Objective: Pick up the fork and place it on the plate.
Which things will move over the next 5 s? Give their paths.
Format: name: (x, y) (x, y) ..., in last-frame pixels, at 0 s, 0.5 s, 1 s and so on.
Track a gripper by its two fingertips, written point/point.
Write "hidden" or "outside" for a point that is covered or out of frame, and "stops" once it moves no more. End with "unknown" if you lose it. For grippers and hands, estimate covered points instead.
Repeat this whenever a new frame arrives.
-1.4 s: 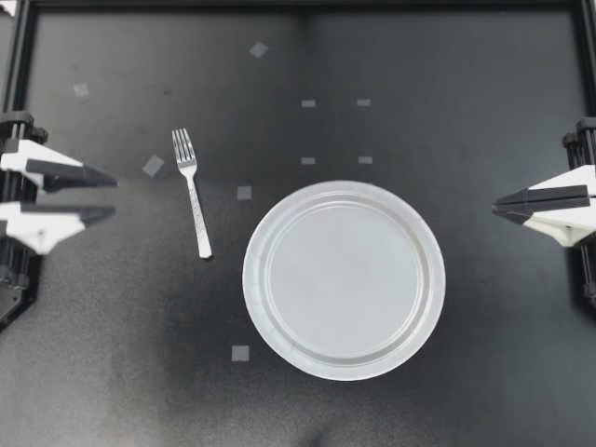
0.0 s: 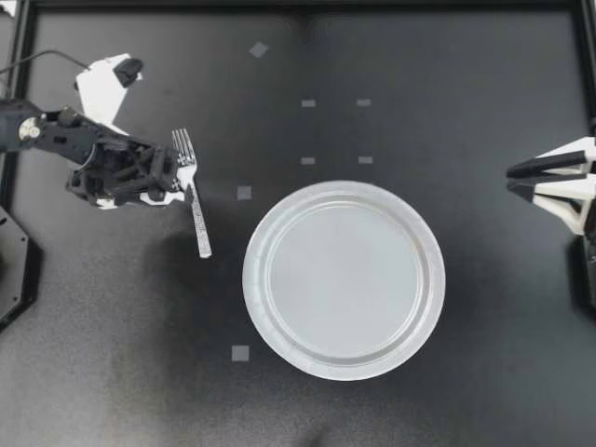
silver fork: (192, 190) (192, 190) (192, 190) (192, 190) (193, 190) (194, 190) (268, 175) (361, 156) (437, 137) (443, 133) (450, 140)
robot's left gripper: (156, 200)/(190, 197) (166, 201)/(201, 197) (172, 191)/(207, 188) (176, 188)/(210, 186) (181, 189)/(205, 188) (184, 190)/(194, 189) (302, 76)/(305, 78) (412, 127)/(415, 131) (424, 146)/(426, 150) (429, 141)/(431, 145) (435, 147)/(437, 151)
robot's right gripper: (517, 189)/(519, 165) (512, 194)/(515, 171) (513, 211)/(513, 187) (510, 217)/(510, 193) (510, 220)/(511, 198) (512, 225)/(511, 202) (503, 220)/(499, 178) (472, 234)/(454, 179) (451, 241)/(434, 186) (447, 246)/(432, 205) (444, 251)/(423, 202)

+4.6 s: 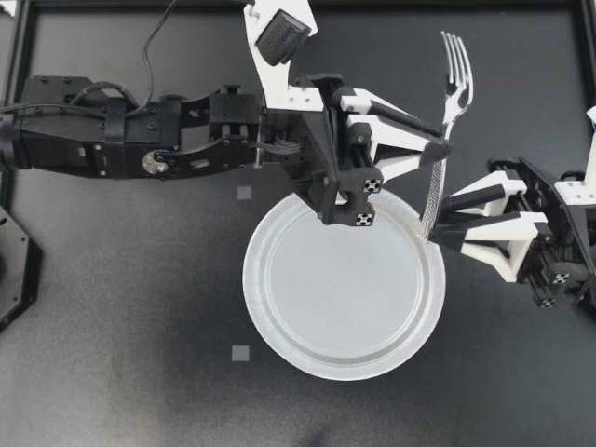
silver fork: (444, 132) (452, 142) (455, 146) (456, 154) (456, 178) (464, 226) (471, 274) (452, 288) (440, 292) (450, 296) (459, 300)
robot's left gripper: (431, 141)/(433, 145) (437, 150)/(439, 154) (441, 153)/(443, 157) (438, 159)/(442, 167) (416, 138)/(443, 202) (372, 171)/(389, 244) (267, 164)/(275, 234) (233, 160)/(237, 227) (203, 154)/(202, 217) (192, 153)/(190, 216) (186, 156)/(184, 222)
robot's right gripper: (446, 239)/(434, 209) (449, 256)/(422, 195) (456, 252)/(437, 213) (447, 239)/(442, 227) (439, 234)/(436, 226) (453, 202)/(454, 195) (538, 316)/(541, 309) (498, 322)/(502, 315) (491, 328)/(497, 319) (485, 342)/(511, 303) (431, 303)/(442, 262)

